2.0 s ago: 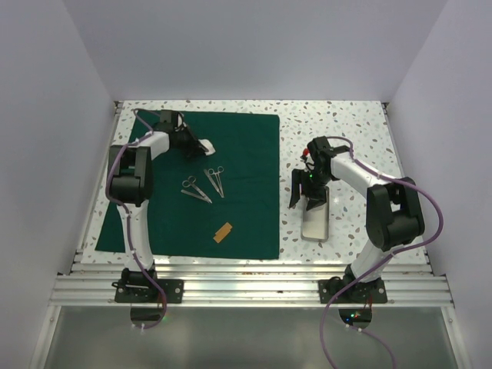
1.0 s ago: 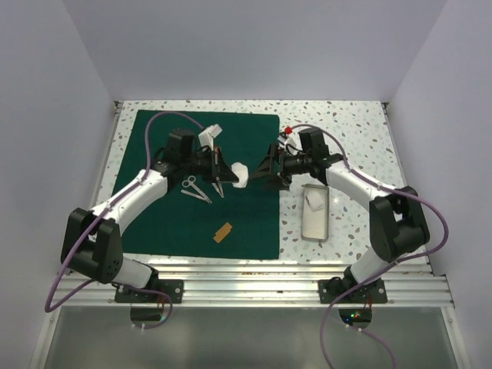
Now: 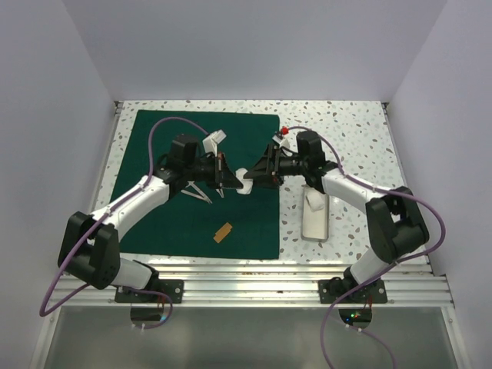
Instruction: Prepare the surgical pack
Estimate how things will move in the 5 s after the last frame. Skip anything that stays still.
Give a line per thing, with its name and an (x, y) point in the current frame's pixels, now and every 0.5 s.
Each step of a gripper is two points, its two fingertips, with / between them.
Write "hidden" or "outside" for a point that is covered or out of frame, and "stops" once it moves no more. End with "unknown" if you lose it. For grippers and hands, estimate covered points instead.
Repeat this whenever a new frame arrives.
white gauze pad: (244, 181) (244, 181) (263, 189) (314, 205) (312, 223) (319, 225) (325, 220) (325, 223) stops
robot's left gripper: (242, 185)/(242, 185) (243, 185)/(243, 185) (228, 191)/(239, 191) (219, 198)/(232, 198) (211, 194)/(224, 193) (205, 197)/(219, 195) (202, 222)/(217, 222) (203, 223)/(219, 224) (201, 223)/(218, 223) (205, 229)/(221, 230) (211, 238)/(218, 239)
robot's right gripper: (244, 177)/(250, 184) (245, 181)/(247, 184) (257, 192)/(257, 193) (317, 208)/(317, 208) (315, 224)/(315, 224) (314, 221)/(322, 225) (317, 210)/(331, 214) (323, 225)/(323, 225) (323, 226)/(323, 226) (319, 220)/(320, 220) (315, 205)/(317, 206)

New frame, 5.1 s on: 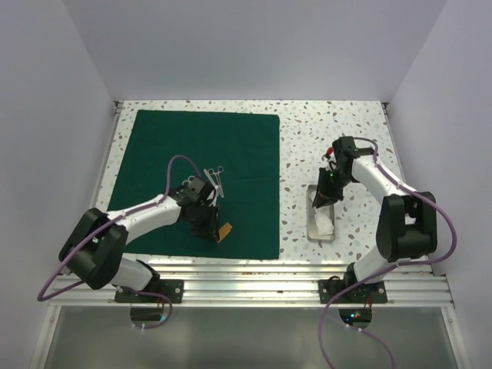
tan adhesive bandage: (223, 230) (226, 230) (226, 229) (227, 228) (227, 228) (227, 229) (228, 230) (228, 230) (228, 230) (232, 230) (234, 228)
tan adhesive bandage: (221, 234) (225, 234) (226, 234) (228, 231) (228, 231) (227, 232) (227, 235) (227, 235) (228, 235) (232, 233) (233, 231)
robot's left gripper: (212, 238)/(219, 238) (218, 238)/(220, 238) (219, 235)/(219, 235) (222, 230)/(222, 230) (222, 231)/(222, 231) (223, 231)/(223, 231) (224, 230)/(224, 230) (218, 238)/(227, 238) (221, 240)/(231, 239) (227, 239)/(228, 239) (230, 226)/(230, 226)
robot's right gripper: (314, 205)/(316, 206) (310, 207)/(313, 208) (300, 211)/(303, 212) (276, 214)/(283, 217) (240, 210)/(253, 218) (226, 225)/(238, 233) (228, 232)/(235, 236) (228, 224)/(239, 228) (266, 217)/(278, 221) stops

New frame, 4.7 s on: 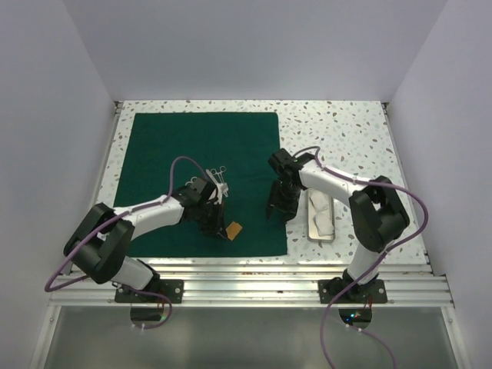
tan adhesive bandage: (233, 230) (235, 227) (237, 225) (238, 225) (239, 224) (259, 212) (310, 207) (323, 213) stops
robot's left gripper: (227, 236)/(227, 236) (231, 223)/(231, 223) (232, 223)/(232, 223) (234, 222)/(234, 222) (233, 223)/(233, 223) (223, 217)/(229, 218) (216, 224)/(229, 226) (214, 222)/(231, 224) (214, 226)/(230, 227) (218, 226)/(229, 229) (228, 223)/(238, 227)
robot's right gripper: (268, 219)/(280, 223) (266, 219)/(278, 223) (240, 214)/(254, 221) (234, 220)/(246, 227) (238, 228)/(239, 229) (248, 221)/(248, 221) (317, 205)/(317, 205) (321, 211)/(323, 211) (315, 208)/(323, 207) (309, 210)/(318, 210) (308, 209)/(317, 209)

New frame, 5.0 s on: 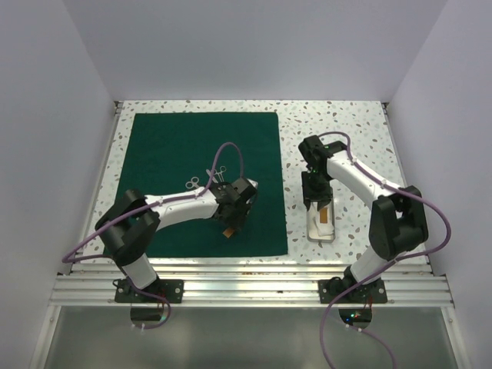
tan adhesive bandage: (231, 230) (230, 230) (231, 227) (247, 218) (252, 217) (251, 220) (252, 223) (259, 222) (289, 212) (322, 202) (323, 206)
robot's left gripper: (228, 223)/(238, 228) (229, 224)/(235, 228) (229, 225)/(234, 228) (250, 211)/(255, 213) (256, 209)/(260, 211) (255, 214)/(259, 216) (254, 216)/(258, 219) (250, 211)/(262, 218) (215, 191)/(234, 195) (206, 196)/(224, 196) (195, 193)/(213, 190)
robot's right gripper: (308, 209)/(317, 209) (308, 210)/(317, 210) (303, 210)/(312, 210) (264, 198)/(274, 203) (257, 204)/(265, 210) (254, 211)/(260, 214) (254, 214)/(255, 215) (256, 218)/(256, 218) (291, 200)/(291, 200) (330, 196)/(330, 196) (324, 200)/(330, 205)

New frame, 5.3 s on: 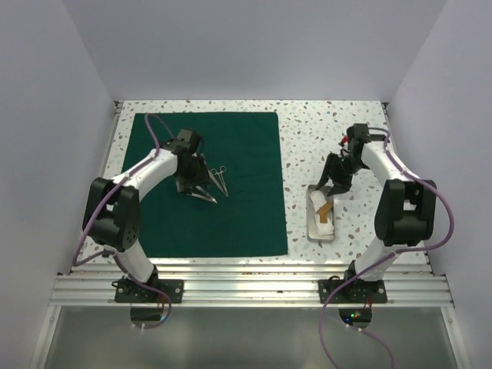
steel tweezers: (201, 197) (201, 196) (200, 196) (203, 198) (221, 204) (248, 204) (278, 198) (303, 204) (324, 213) stops
robot's left gripper: (192, 192)/(208, 187) (193, 196)/(203, 190) (196, 197)/(200, 194) (198, 196)/(198, 196) (228, 200)/(228, 200) (235, 200)/(235, 200) (220, 192)/(233, 188) (194, 192)/(209, 185) (195, 192)/(210, 185) (204, 197)/(214, 192) (206, 196)/(207, 196)
robot's right gripper: (318, 189)/(328, 195) (314, 185)/(326, 189) (310, 188)/(321, 192) (291, 187)/(306, 190) (239, 187)/(251, 192) (231, 193)/(239, 196) (255, 191)/(255, 191) (320, 194)/(320, 194) (317, 200)/(328, 199) (317, 196)/(329, 195) (313, 197)/(325, 197)

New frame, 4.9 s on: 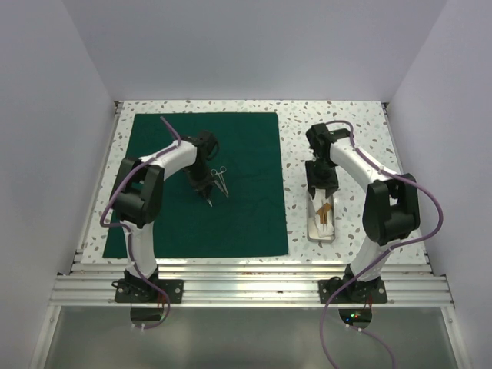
steel scissors: (202, 191) (207, 188) (223, 194) (237, 190) (302, 204) (317, 214) stops
steel scalpel handle: (215, 181) (215, 181) hidden hidden (215, 181) (215, 181) (216, 183) (215, 185) (215, 189) (231, 195) (245, 204)
robot's left gripper: (205, 197)/(207, 196) (211, 193)/(212, 193) (226, 197)/(227, 197) (230, 191)/(239, 190) (206, 182)/(220, 177) (200, 187)/(215, 182) (205, 182)/(218, 178) (211, 183)/(214, 182) (214, 186)/(215, 185) (231, 192)/(232, 191) (232, 191)/(234, 191)
robot's right gripper: (314, 198)/(325, 197) (266, 179)/(281, 184) (222, 179)/(234, 185) (236, 183)/(236, 183) (314, 198)/(314, 198) (314, 209)/(324, 207) (313, 204)/(326, 203) (313, 205)/(326, 204) (293, 188)/(312, 188) (236, 180)/(251, 186) (237, 184)/(250, 188)

